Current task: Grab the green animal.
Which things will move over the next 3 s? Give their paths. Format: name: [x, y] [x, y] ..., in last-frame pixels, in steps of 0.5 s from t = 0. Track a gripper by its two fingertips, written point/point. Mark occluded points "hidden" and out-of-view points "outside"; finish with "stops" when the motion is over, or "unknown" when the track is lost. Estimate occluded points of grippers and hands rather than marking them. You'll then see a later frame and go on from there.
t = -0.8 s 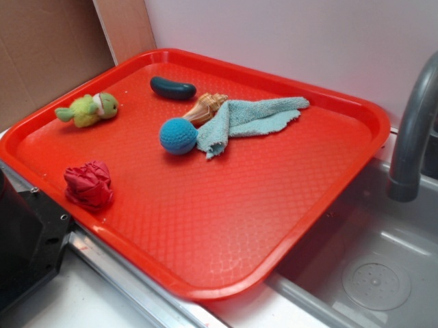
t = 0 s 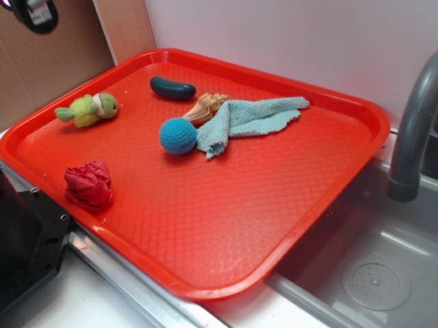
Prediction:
green plush animal: [89, 110] [89, 110] [89, 110] [83, 125] [70, 120] [36, 20] hidden
robot's right gripper: [24, 3]/[49, 20] [45, 43]/[58, 66] [71, 79]/[81, 100] [108, 119]/[115, 138] [101, 115]/[112, 131] [57, 21]/[83, 29] outside

